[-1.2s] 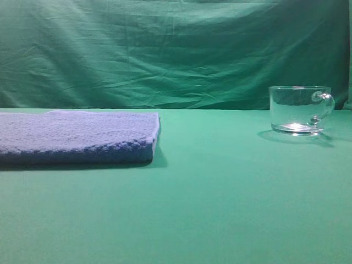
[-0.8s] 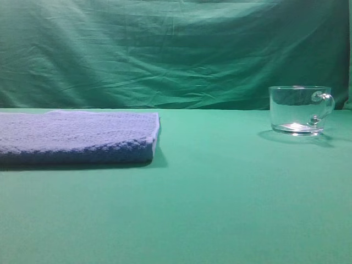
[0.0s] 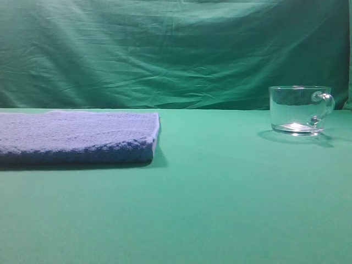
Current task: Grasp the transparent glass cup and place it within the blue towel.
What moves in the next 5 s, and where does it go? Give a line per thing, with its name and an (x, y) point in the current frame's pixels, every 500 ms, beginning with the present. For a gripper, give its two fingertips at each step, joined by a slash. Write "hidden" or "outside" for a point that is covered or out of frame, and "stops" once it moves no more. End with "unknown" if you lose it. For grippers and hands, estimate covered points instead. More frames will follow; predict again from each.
transparent glass cup: (301, 110) (301, 110) (301, 110) (301, 110) (301, 110) (301, 110) (295, 109) (280, 103) (223, 70) (114, 37) (59, 78)
black robot gripper: outside outside outside outside outside (332, 74)/(336, 75) (308, 105)/(317, 105) (296, 118)/(308, 116) (238, 76)/(249, 75) (128, 46)/(140, 46) (73, 88)/(85, 87)

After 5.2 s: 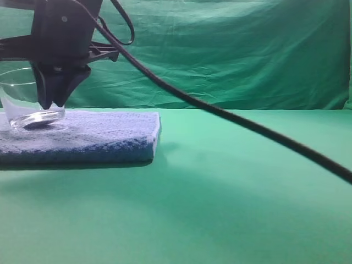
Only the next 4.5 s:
transparent glass cup: (32, 98) (35, 105) stops
black robot gripper: (46, 108)/(59, 106) (57, 88)/(96, 81) (90, 9)/(101, 10) outside outside outside outside outside outside outside

